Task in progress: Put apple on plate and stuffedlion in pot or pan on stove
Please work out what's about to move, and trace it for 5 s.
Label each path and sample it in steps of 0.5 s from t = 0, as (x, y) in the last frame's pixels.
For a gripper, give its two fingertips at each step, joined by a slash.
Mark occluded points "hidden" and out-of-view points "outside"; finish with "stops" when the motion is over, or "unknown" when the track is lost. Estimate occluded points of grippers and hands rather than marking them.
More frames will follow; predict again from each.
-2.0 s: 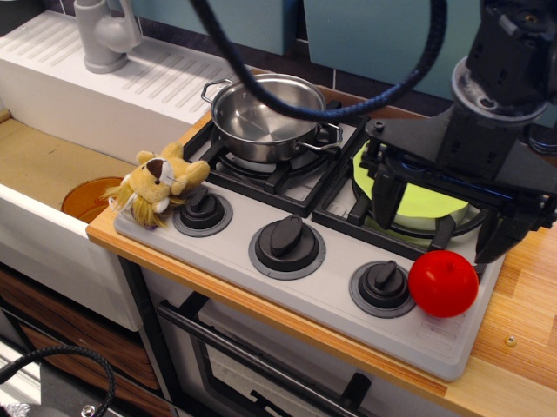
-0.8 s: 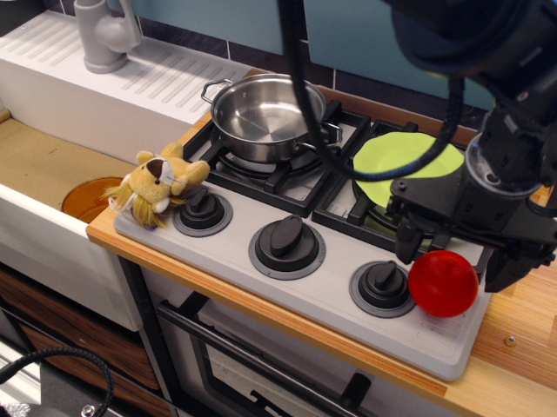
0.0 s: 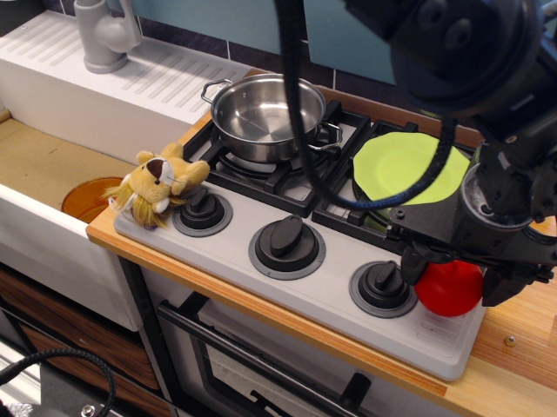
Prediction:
red apple: (449, 282) (469, 249) (469, 144) (447, 155) (439, 165) (445, 170) (452, 169) stops
black gripper: (409, 284)/(486, 305) (429, 245)/(511, 272) (430, 137)/(509, 162) (410, 150)/(482, 171) (402, 159)/(476, 182) (402, 148)/(478, 172) (404, 126)/(483, 154) (342, 121)/(417, 147) (238, 112)/(308, 135) (152, 109)/(218, 129) (138, 129)/(206, 145)

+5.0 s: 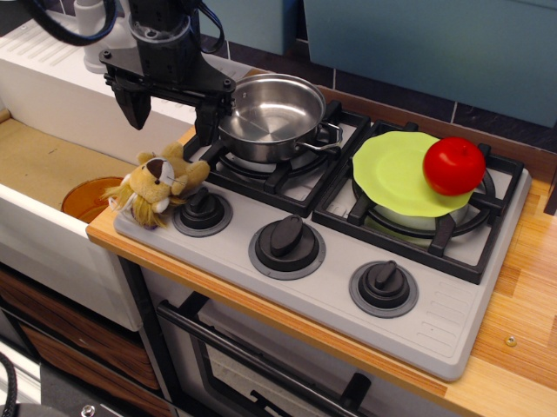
stuffed lion: (159, 184) (159, 184) (159, 184) (158, 185) (157, 187) (149, 185) (144, 183) (160, 74) (231, 61) (269, 108) (268, 116)
black gripper: (138, 129)/(206, 145) (157, 139)/(222, 157) (153, 149)/(217, 167) (150, 156)/(213, 174) (147, 161)/(211, 178) (141, 169)/(192, 184) (144, 167)/(177, 179) (166, 57)/(193, 69) (230, 42)/(259, 50) (256, 86)/(303, 96) (243, 79)/(312, 93)

